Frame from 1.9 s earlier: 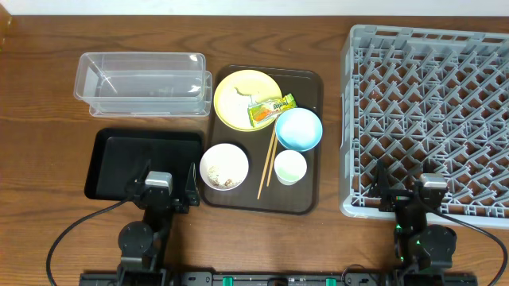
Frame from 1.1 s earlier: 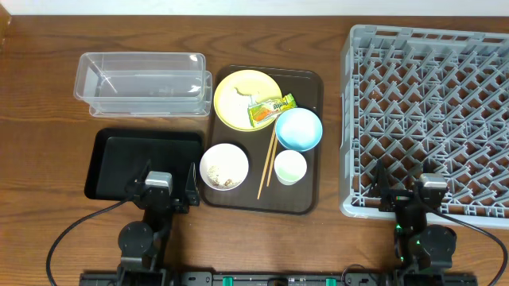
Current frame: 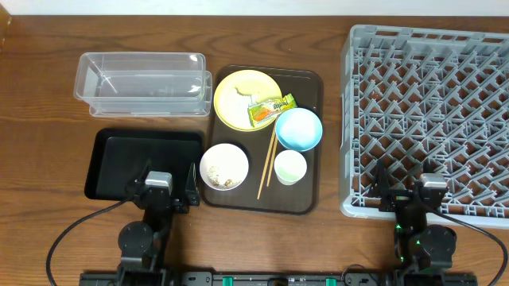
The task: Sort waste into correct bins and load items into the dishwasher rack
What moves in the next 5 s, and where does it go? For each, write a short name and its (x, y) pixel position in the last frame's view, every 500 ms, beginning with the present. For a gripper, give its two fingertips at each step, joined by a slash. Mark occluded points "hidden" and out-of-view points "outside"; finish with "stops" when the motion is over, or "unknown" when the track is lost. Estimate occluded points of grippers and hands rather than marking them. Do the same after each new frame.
crumpled white napkin: (243, 107) (243, 107) (243, 107) (243, 107) (243, 107) (243, 107) (242, 108) (237, 106) (211, 97) (179, 91) (179, 93)
robot's left gripper: (152, 161)/(193, 165) (160, 174)/(197, 172) (157, 164)/(195, 158) (163, 180)/(201, 173) (165, 118)/(203, 114) (210, 86)/(242, 89) (227, 105)/(250, 108) (238, 109)/(239, 109) (198, 66)/(199, 66) (164, 67)/(187, 65) (230, 88)/(250, 92)
robot's right gripper: (379, 160)/(422, 163) (379, 162)/(422, 165) (383, 142)/(427, 147) (379, 136)/(421, 141) stops

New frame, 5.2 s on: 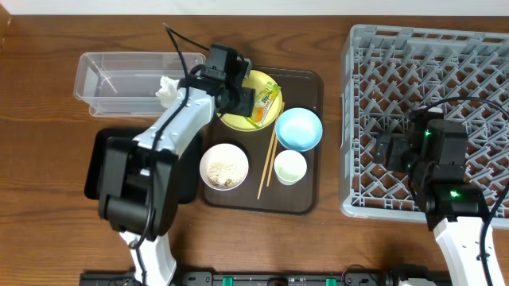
green and orange snack wrapper: (263, 104) (265, 104) (262, 102) (260, 100) (259, 100) (259, 100) hidden hidden (249, 89) (204, 70) (156, 83)
robot's left gripper: (234, 101)/(253, 104) (240, 113)/(255, 116) (246, 115)/(256, 117) (250, 118)/(251, 118) (220, 82)/(221, 82) (218, 82)/(240, 85) (248, 104)/(270, 110) (257, 112)/(258, 113) (244, 106)/(245, 106) (170, 71)/(171, 71) (147, 87)/(158, 76)

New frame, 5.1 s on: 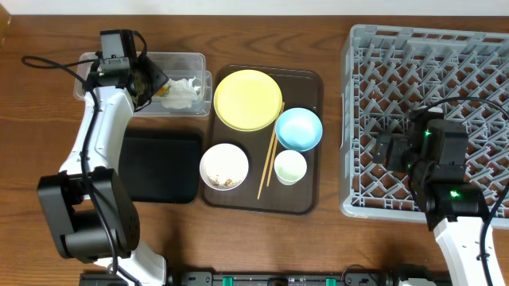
white bowl: (224, 167) (224, 167) (224, 167) (224, 167) (224, 161) (221, 156) (200, 146) (180, 151) (171, 144) (170, 139) (170, 139)
rice and food scraps: (223, 172) (223, 172) (223, 172) (223, 172) (224, 167) (221, 162) (199, 152) (173, 158) (163, 162) (165, 163) (167, 164)
robot's left gripper: (147, 87)/(159, 75) (164, 121)/(197, 106) (216, 147)/(244, 146) (240, 162)/(255, 164) (245, 161)/(252, 162) (245, 164)/(246, 164) (211, 135)/(212, 135) (181, 139)/(181, 138) (166, 127)/(165, 126) stops

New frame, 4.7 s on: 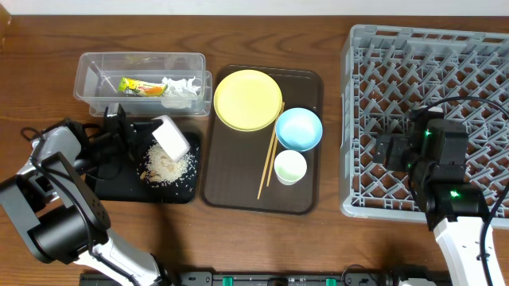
white bowl: (170, 138) (170, 139) (169, 139) (168, 139) (167, 139) (176, 137) (177, 133) (177, 126) (228, 148) (234, 160) (236, 159)
rice and food scraps: (167, 164) (167, 164) (167, 164) (167, 164) (167, 164) (168, 155) (169, 150) stops
black tray bin: (142, 165) (142, 165) (142, 165) (142, 165) (142, 165) (143, 158) (144, 154) stops
robot's left gripper: (161, 122)/(161, 122) (162, 125)/(162, 124) (160, 121)/(160, 120) (161, 122)/(160, 122) (162, 125)/(162, 124) (180, 127)/(180, 126) (187, 125)/(187, 125) (196, 121)/(196, 121) (253, 155)/(253, 155) (248, 163)/(261, 168) (251, 129)/(273, 139)

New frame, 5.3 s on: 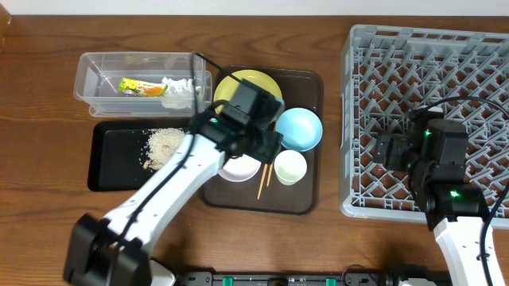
pale green cup: (290, 167) (286, 167) (269, 132) (274, 100) (302, 108) (314, 116) (314, 115) (313, 115) (313, 113) (323, 108) (359, 108)
robot's left gripper: (260, 141)/(281, 150) (272, 161)/(274, 162) (259, 150)/(260, 150) (255, 86)/(255, 86) (300, 119)/(300, 118) (303, 120)/(303, 120) (302, 120)/(302, 119) (302, 120)/(302, 119) (295, 122)/(302, 117) (230, 125)/(246, 120) (185, 123)/(204, 117)
robot's right gripper: (379, 135)/(421, 140) (379, 135)/(421, 140) (378, 124)/(421, 128) (325, 126)/(348, 108) (306, 138)/(315, 107) (307, 133)/(314, 101) (313, 132)/(319, 102) (313, 132)/(318, 105) (313, 130)/(318, 113) (327, 114)/(335, 104) (354, 110)/(373, 110)

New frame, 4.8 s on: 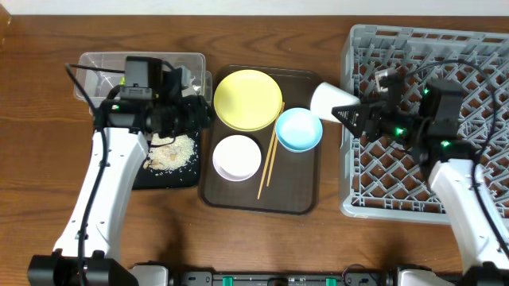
pale green cup: (334, 103) (397, 114) (437, 145) (419, 156) (422, 149) (426, 135) (416, 149) stops
robot's left gripper: (196, 120)/(214, 114) (178, 125)/(198, 119) (177, 125)/(197, 119) (177, 125)/(197, 119) (177, 125)/(197, 119) (177, 125)/(197, 119) (176, 127)/(199, 120) (175, 127)/(199, 120) (161, 139)/(186, 131) (152, 141)/(177, 131) (152, 141)/(177, 131)
robot's right gripper: (336, 110)/(348, 106) (398, 117)/(423, 120) (431, 138)/(457, 145) (414, 141)/(437, 147) (419, 132)/(442, 139) (422, 123)/(445, 130) (411, 134)/(435, 142) (405, 118)/(430, 125) (322, 98)/(343, 92) (305, 119)/(322, 112) (317, 122)/(317, 122)

